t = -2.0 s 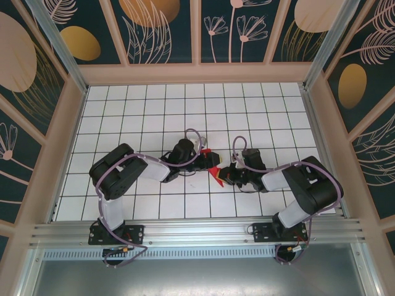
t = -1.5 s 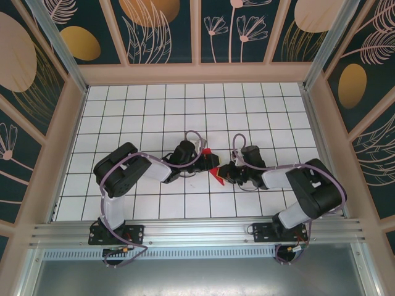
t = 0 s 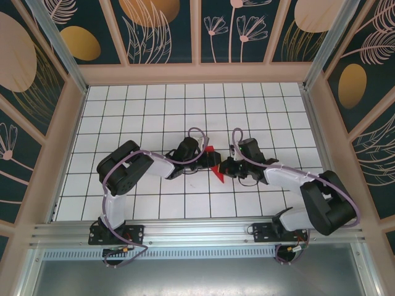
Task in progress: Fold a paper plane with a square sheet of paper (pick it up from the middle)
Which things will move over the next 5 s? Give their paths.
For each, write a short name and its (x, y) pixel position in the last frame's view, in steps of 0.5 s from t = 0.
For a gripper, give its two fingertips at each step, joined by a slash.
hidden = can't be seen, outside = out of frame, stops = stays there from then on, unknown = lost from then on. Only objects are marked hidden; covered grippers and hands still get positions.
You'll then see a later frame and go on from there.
robot's right gripper: (219, 170)/(219, 170) (218, 174)/(219, 174) (220, 175)/(221, 175) (224, 181)/(224, 181) (217, 172)/(218, 172) (221, 179)/(221, 179) (223, 177)/(224, 178) (218, 172)/(219, 172) stops

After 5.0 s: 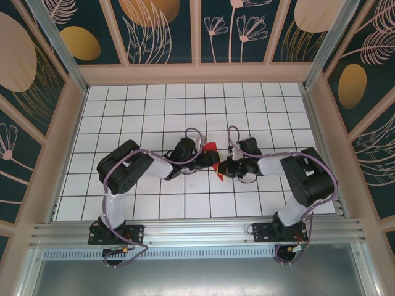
robot's left gripper: (214, 160)/(220, 158) (211, 153)/(218, 150) (206, 146)/(214, 143) (195, 139)/(204, 136) (191, 143)/(199, 140) (203, 156)/(212, 152) (203, 158)/(207, 157) (201, 164)/(202, 164) stops
robot's right gripper: (217, 172)/(218, 172) (217, 172)/(218, 172) (218, 172)/(218, 172) (218, 172)/(218, 172) (216, 172)/(218, 173) (226, 158)/(232, 160) (224, 167)/(231, 169) (213, 165)/(220, 166) (215, 157)/(223, 157) (209, 163)/(216, 163) (209, 167)/(215, 166)

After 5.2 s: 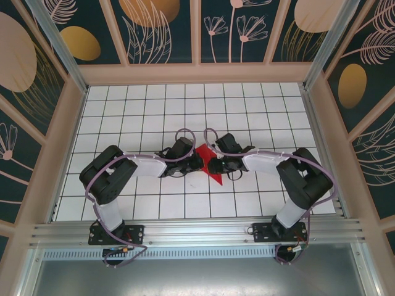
red paper plane: (209, 162) (210, 161) (207, 150) (203, 149) (200, 148) (201, 148) (207, 147) (213, 147) (225, 157) (231, 162) (231, 162)
robot's left gripper: (202, 164)/(202, 164) (201, 163)/(203, 163) (185, 157)/(192, 154) (165, 156)/(173, 153) (157, 157)/(166, 152) (154, 156)/(163, 152) (152, 157)/(162, 152) (148, 155)/(160, 150) (147, 155)/(160, 150) (150, 157)/(163, 152) (152, 159)/(165, 154)
robot's right gripper: (210, 169)/(215, 169) (212, 167)/(213, 167) (210, 156)/(210, 156) (202, 153)/(203, 153) (202, 152)/(203, 152) (203, 152)/(203, 152) (200, 152)/(205, 152) (209, 127)/(218, 128) (221, 147)/(230, 148) (236, 152)/(248, 156) (228, 162)/(239, 163)

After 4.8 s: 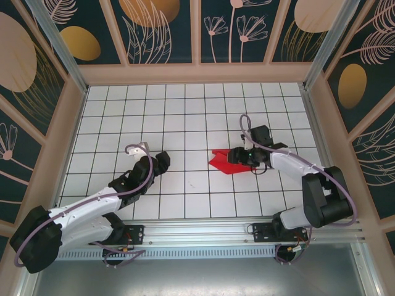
red paper plane: (231, 162) (231, 162) (220, 157) (209, 151) (204, 149) stops
robot's left gripper: (152, 159)/(164, 154) (152, 159)/(165, 154) (152, 159)/(165, 154) (151, 159)/(164, 154) (150, 159)/(163, 154) (150, 159)/(163, 154) (116, 149)/(136, 141) (94, 147)/(115, 136) (97, 143)/(118, 135) (99, 139)/(121, 133) (100, 139)/(122, 133)
robot's right gripper: (229, 159)/(240, 160) (231, 166)/(240, 166) (231, 162)/(232, 162) (206, 155)/(208, 155) (204, 153)/(212, 152) (197, 149)/(213, 148) (271, 130)/(292, 140) (273, 138)/(293, 145) (266, 135)/(286, 139) stops

